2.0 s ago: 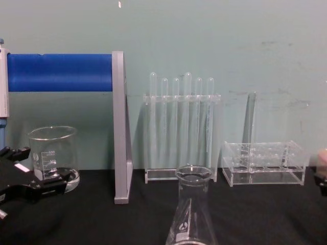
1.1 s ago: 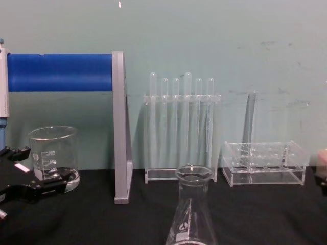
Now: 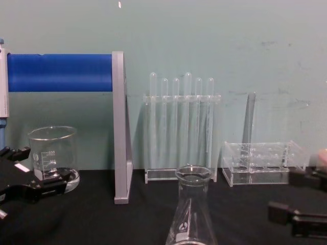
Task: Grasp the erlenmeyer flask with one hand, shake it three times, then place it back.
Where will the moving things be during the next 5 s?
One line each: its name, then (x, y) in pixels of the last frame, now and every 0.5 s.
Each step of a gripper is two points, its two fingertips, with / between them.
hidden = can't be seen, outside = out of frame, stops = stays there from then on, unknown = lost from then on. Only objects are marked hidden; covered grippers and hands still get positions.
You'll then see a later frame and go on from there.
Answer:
glass erlenmeyer flask: (192, 226) (192, 226) (192, 226) (192, 226) (192, 226) (192, 226) (192, 226) (192, 226) (192, 225) (200, 204) (240, 153)
robot's right gripper: (273, 206)/(293, 173) (234, 216)/(252, 185) (206, 214)/(224, 182) (187, 208)/(205, 177) (173, 206)/(192, 176) (169, 208)/(188, 177) (169, 207)/(188, 177) (172, 200)/(184, 182) (174, 198)/(183, 184) (184, 173)/(194, 163) (223, 108)/(238, 103)

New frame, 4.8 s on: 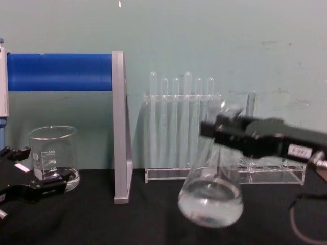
glass erlenmeyer flask: (215, 166) (278, 133) (266, 136) (258, 137) (267, 134) (276, 131) (253, 134) (229, 138) (206, 142) (269, 131) (318, 126)
robot's right gripper: (203, 125)/(216, 119) (265, 94)/(283, 89) (306, 96)/(325, 92) (227, 101)/(244, 94) (180, 110)/(197, 102) (267, 92)/(285, 86) outside (264, 95)/(282, 90) (193, 102)/(209, 95) (254, 92)/(272, 87) outside

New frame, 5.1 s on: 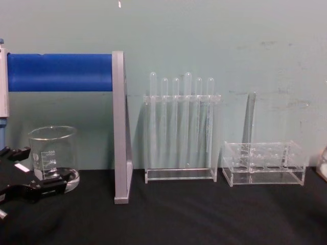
glass erlenmeyer flask: (326, 126) (303, 134) (288, 134) (272, 134) hidden hidden (282, 140) (247, 149) (245, 157) (241, 172) (232, 187)
robot's right gripper: outside (292, 95)/(311, 91) (216, 103)/(233, 96) (264, 94)/(282, 90) outside outside (267, 101)/(284, 96) (235, 107)/(251, 101) (234, 117)/(249, 110) (228, 133)/(242, 124) (220, 148)/(232, 139)

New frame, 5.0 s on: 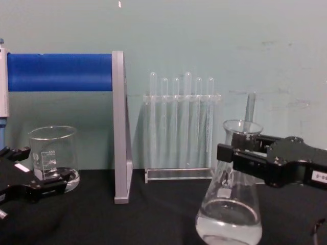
glass erlenmeyer flask: (232, 187) (227, 200) (223, 210) (219, 218) (219, 222) stops
robot's right gripper: (220, 148)/(232, 139) (214, 161)/(225, 152) (210, 173)/(220, 163) (205, 182)/(216, 171) (203, 187)/(214, 176) (206, 188)/(217, 178) (206, 188)/(217, 178) (206, 188)/(217, 178) (206, 188)/(217, 177) (200, 193)/(223, 173) (199, 195)/(224, 172)

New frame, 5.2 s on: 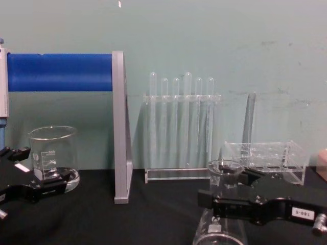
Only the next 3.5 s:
robot's right gripper: (199, 195)/(224, 172) (208, 201)/(232, 177) (235, 212)/(257, 185) (286, 171)/(315, 155) (305, 154)/outside (308, 180)/outside (303, 180)/outside (304, 180)/outside

